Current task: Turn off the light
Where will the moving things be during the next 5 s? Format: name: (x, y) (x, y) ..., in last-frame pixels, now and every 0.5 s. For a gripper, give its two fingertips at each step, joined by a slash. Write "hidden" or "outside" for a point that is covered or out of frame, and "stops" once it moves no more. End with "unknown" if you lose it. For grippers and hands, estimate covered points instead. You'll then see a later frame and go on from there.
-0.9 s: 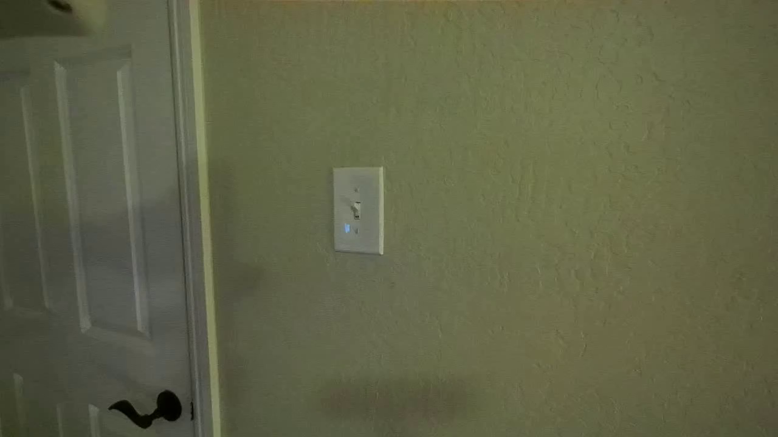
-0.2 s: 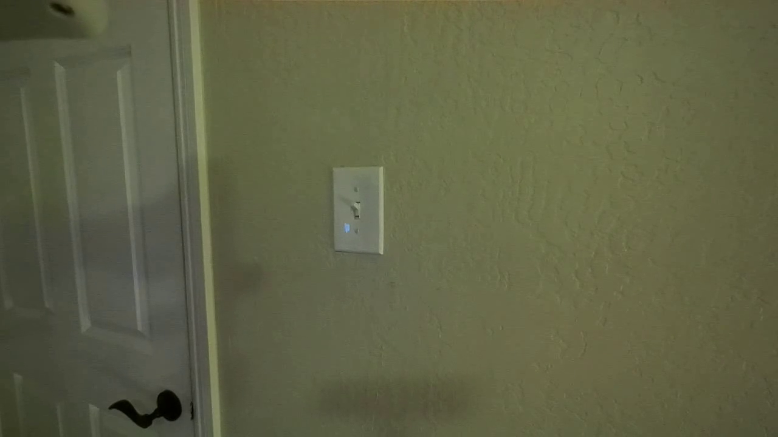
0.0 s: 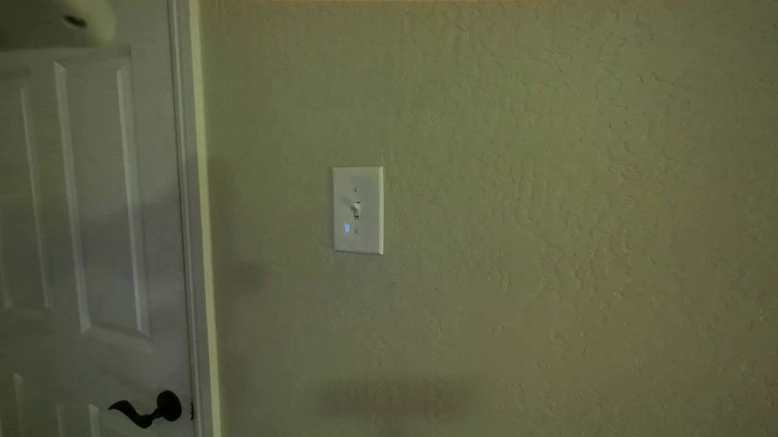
gripper: outside outside/(1, 396) (224, 343)/(171, 320) (237, 333)/(183, 313) (262, 290)/(214, 271) (310, 252)/(283, 247) (333, 214)/(330, 214) (347, 198)/(343, 198) (358, 203)/(354, 203) (358, 220)/(355, 220) (344, 241)/(340, 241)

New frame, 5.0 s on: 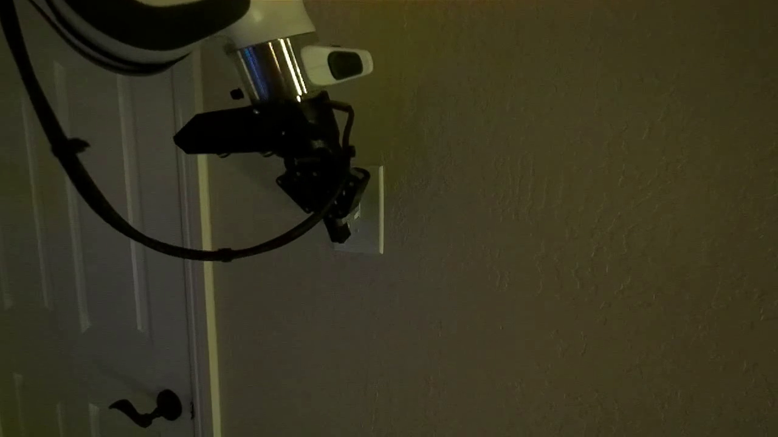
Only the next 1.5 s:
gripper: (344, 241)/(340, 241) (267, 289)/(264, 288) (235, 341)/(211, 329) (220, 351)/(170, 323)

